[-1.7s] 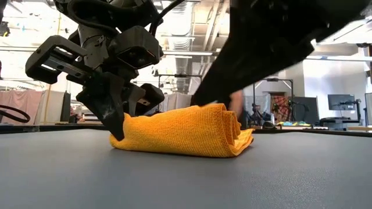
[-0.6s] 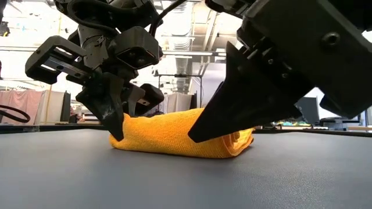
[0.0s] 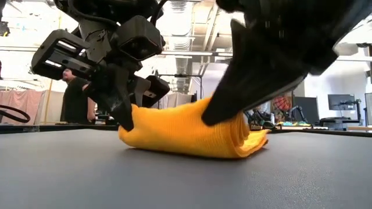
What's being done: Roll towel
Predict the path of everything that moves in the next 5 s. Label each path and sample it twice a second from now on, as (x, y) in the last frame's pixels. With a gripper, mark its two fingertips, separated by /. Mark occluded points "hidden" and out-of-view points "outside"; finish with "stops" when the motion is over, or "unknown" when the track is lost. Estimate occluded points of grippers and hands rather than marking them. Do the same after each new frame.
orange towel: (191, 130) (195, 132) (198, 135) (202, 137) (202, 137) (202, 140) (204, 140) (208, 135) stops
left gripper: (130, 131)/(139, 114) (132, 113)/(144, 104) (134, 96)/(149, 93) (136, 79)/(153, 82) (169, 97)/(174, 93) (169, 117)/(174, 114) (165, 127)/(171, 124) (167, 124)/(174, 120) (168, 123)/(174, 120) (167, 124)/(173, 120) (171, 89)/(176, 84)
right gripper: (206, 123)/(219, 109) (217, 129)/(232, 120) (228, 136)/(245, 131) (239, 142)/(257, 143) (236, 142)/(255, 143) (235, 141)/(256, 142) (234, 134)/(260, 135) (237, 116)/(269, 118) (212, 63)/(236, 77) (212, 91)/(231, 101) (224, 123)/(251, 125)

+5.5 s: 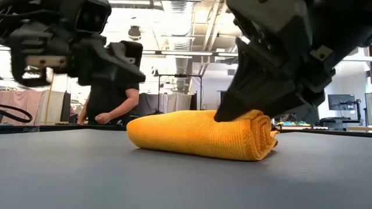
orange towel: (203, 135) (202, 135) (205, 137) (212, 135) (222, 132) (224, 139) (223, 143) (226, 142) (207, 140) (196, 139) (215, 140)
left gripper: (140, 82)/(145, 78) (138, 97)/(158, 92) (142, 139)/(167, 124) (149, 146)/(169, 131) (165, 144)/(175, 133) (169, 144)/(177, 132) (167, 146)/(183, 131) (173, 142)/(181, 131) (146, 134)/(158, 125) (120, 121)/(138, 117) (98, 85)/(126, 100)
right gripper: (217, 120)/(243, 121) (211, 120)/(239, 121) (215, 122)/(242, 123) (208, 102)/(232, 107) (198, 68)/(214, 78) (224, 135)/(233, 121) (232, 153)/(247, 135) (235, 148)/(246, 138) (226, 137)/(241, 134) (222, 129)/(240, 131) (243, 136)/(260, 138)

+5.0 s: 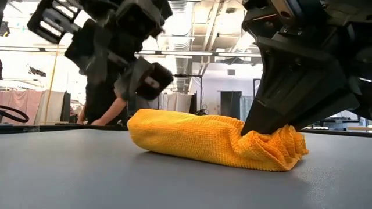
orange towel: (215, 140) (238, 140) (261, 139) (269, 138) (273, 137) (278, 135) (282, 139) (288, 141) (292, 138) (292, 136) (291, 134)
left gripper: (98, 85)/(126, 100) (128, 80)/(146, 86) (158, 75)/(166, 71) (185, 84)/(191, 78) (212, 96)/(218, 89) (238, 107)/(245, 100) (242, 126)/(249, 120) (248, 129)/(255, 124) stops
right gripper: (243, 136)/(260, 138) (258, 130)/(274, 132) (273, 123)/(289, 127) (278, 119)/(295, 124) (281, 117)/(298, 122) (285, 114)/(302, 121) (285, 117)/(303, 122) (292, 120)/(314, 123) (323, 123)/(340, 127) (316, 120)/(334, 126) (299, 116)/(319, 124)

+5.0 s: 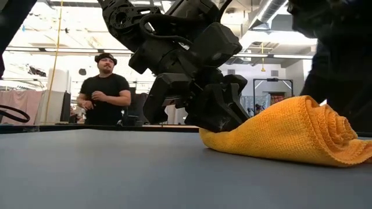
orange towel: (291, 134) (270, 134) (239, 132) (232, 131) (230, 140) (230, 145) stops
left gripper: (246, 130)/(253, 124) (229, 132)/(236, 127) (201, 131)/(208, 127) (193, 131)/(200, 127) (196, 134)/(202, 130) (197, 136)/(203, 133) (158, 107)/(177, 107) (134, 117)/(165, 112) (138, 100)/(171, 89) (162, 127)/(194, 111) (156, 147)/(184, 124)
right gripper: (299, 116)/(319, 124) (269, 124)/(291, 127) (255, 114)/(272, 117) (237, 103)/(250, 106) (226, 122)/(240, 124) (242, 137)/(254, 139) (262, 142)/(273, 144) stops

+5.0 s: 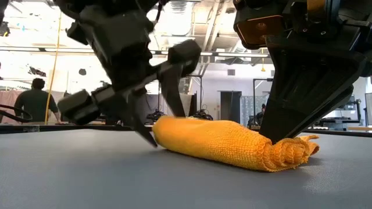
orange towel: (231, 145) (244, 139) (246, 140) (246, 143) (246, 145) (234, 138) (203, 133) (193, 137) (220, 139) (226, 139) (226, 141)
left gripper: (156, 147)/(184, 124) (169, 148)/(185, 127) (172, 148)/(184, 127) (173, 147)/(182, 128) (174, 145)/(181, 128) (155, 139)/(165, 121) (112, 127)/(128, 109) (83, 106)/(105, 96) (65, 72)/(90, 75) (91, 37)/(113, 35) (188, 71)/(195, 63)
right gripper: (262, 142)/(273, 144) (267, 114)/(277, 111) (262, 128)/(267, 116) (254, 153)/(254, 131) (250, 171)/(248, 143) (249, 147)/(261, 131) (229, 122)/(252, 114) (232, 132)/(258, 128) (264, 150)/(292, 151) (270, 154)/(298, 156) (269, 153)/(298, 156)

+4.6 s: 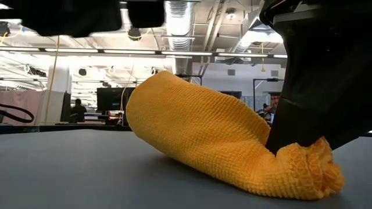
orange towel: (226, 139) (226, 141) (226, 147) (226, 147) (231, 142) (239, 136) (241, 135) (239, 141) stops
left gripper: (99, 30)/(119, 26) (202, 80)/(207, 71) (185, 106)/(192, 102) (176, 117)/(183, 114) (173, 124)/(182, 120) (173, 128)/(185, 122) (173, 129)/(186, 122) (172, 128)/(186, 122) (162, 122)/(173, 118) (157, 113)/(167, 109) (165, 102)/(178, 95)
right gripper: (270, 154)/(298, 156) (269, 153)/(298, 156) (266, 151)/(305, 156) (264, 142)/(305, 146) (275, 116)/(310, 126) (296, 79)/(317, 99) (269, 85)/(278, 87) (280, 157)/(275, 125) (274, 166)/(277, 136) (265, 157)/(278, 136) (261, 152)/(281, 135)

